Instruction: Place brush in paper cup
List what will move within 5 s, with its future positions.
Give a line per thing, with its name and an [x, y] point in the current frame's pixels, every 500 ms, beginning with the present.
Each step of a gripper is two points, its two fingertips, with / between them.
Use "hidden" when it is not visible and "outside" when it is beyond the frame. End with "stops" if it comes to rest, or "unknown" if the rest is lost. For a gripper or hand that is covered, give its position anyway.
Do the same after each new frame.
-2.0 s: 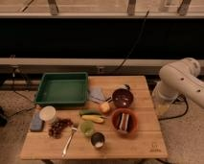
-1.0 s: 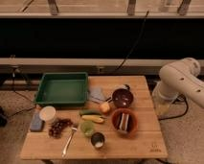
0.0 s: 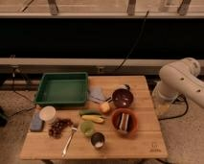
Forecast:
robot's right gripper: [156, 117]/[151, 98] [156, 116]/[151, 97] [149, 104]/[143, 87] [138, 94]/[132, 80] [132, 95]/[125, 82] [128, 90]/[122, 78] [129, 92]/[121, 81] [130, 95]/[122, 85] [129, 96]/[120, 86] [124, 94]/[121, 91] [123, 89]/[123, 88]

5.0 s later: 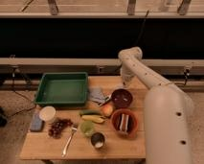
white dish brush with black grip: [113, 94] [109, 87] [106, 85] [101, 87] [92, 96] [86, 101] [84, 99] [73, 98] [65, 98] [61, 96] [57, 95]
robot's right gripper: [123, 89]/[123, 88] [120, 81]/[120, 80] [118, 73]/[117, 72] [114, 79]/[113, 79] [102, 87]/[101, 86] [98, 90]/[97, 89] [98, 89]/[97, 88] [84, 85]/[83, 84] [73, 85]/[72, 84] [69, 81]/[67, 81] [66, 80]/[65, 80]

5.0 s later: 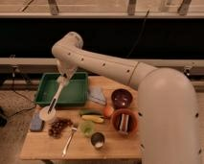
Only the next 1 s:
white dish brush with black grip: [57, 95] [54, 98] [55, 100]
robot's right gripper: [66, 80]/[65, 80] [67, 85]/[58, 80] [71, 93]/[50, 82]

